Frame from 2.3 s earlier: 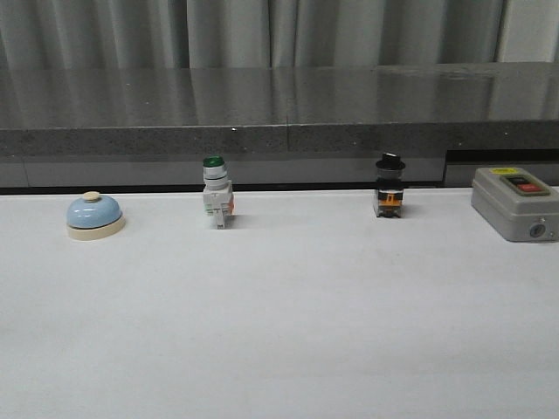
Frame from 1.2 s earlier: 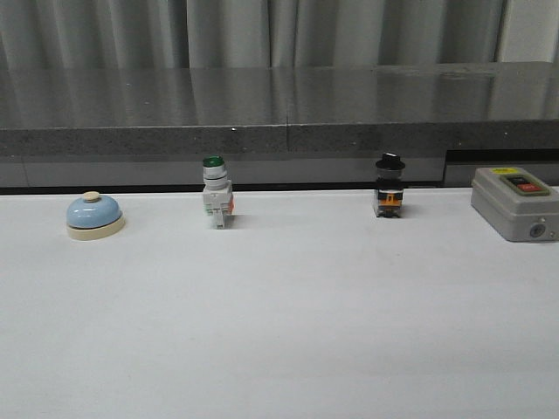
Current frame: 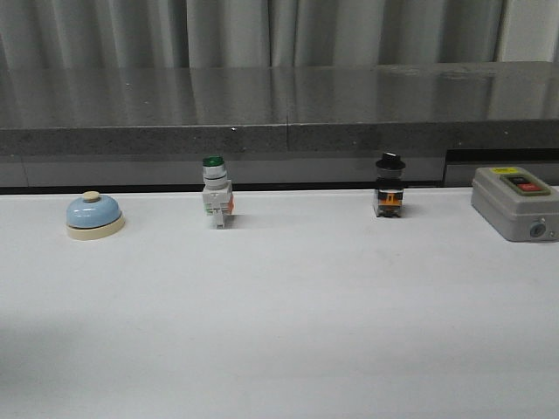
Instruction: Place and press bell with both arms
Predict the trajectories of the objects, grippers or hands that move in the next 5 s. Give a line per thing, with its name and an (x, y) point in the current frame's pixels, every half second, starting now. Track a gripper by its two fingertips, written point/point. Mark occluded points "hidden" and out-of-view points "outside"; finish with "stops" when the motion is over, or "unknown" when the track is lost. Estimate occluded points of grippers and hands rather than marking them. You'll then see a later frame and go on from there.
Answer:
blue bell with cream base: (95, 216) (95, 216) (95, 216) (92, 216) (88, 213) (78, 174) (93, 64) (261, 130) (291, 218) (308, 271) (307, 272)
robot's left gripper: outside outside/(19, 121) (35, 179)/(92, 171) (62, 205)/(114, 199) (74, 223)/(111, 220) (61, 191)/(98, 188) (62, 55)/(101, 50) (244, 131)/(285, 133) (292, 272)/(331, 286) (297, 274)/(337, 287) (295, 241)/(349, 256)

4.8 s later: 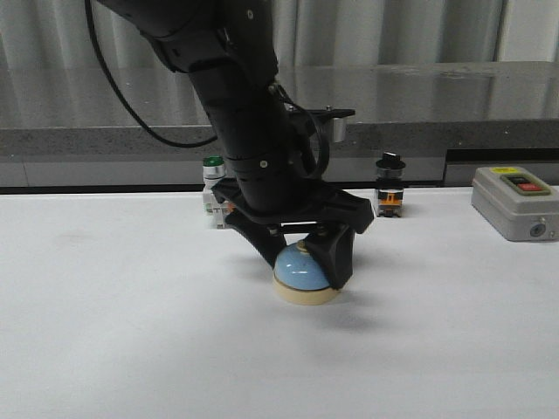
robot's left gripper: (292, 271)/(341, 287) (294, 157)/(352, 164) outside outside outside outside outside outside outside outside outside

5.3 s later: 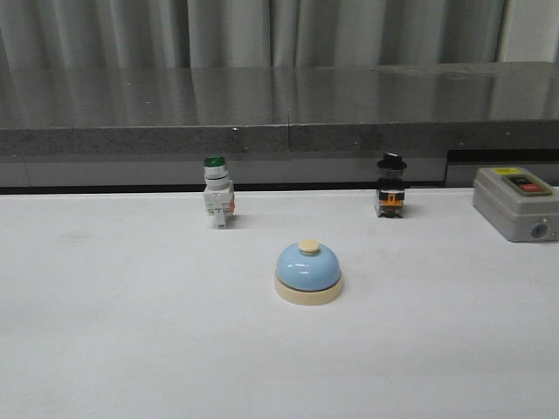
robot's right gripper: outside outside outside outside (374, 159)/(374, 159) (316, 217)/(316, 217) (315, 233)/(315, 233) (313, 237)/(313, 237) (346, 94)/(346, 94) outside outside

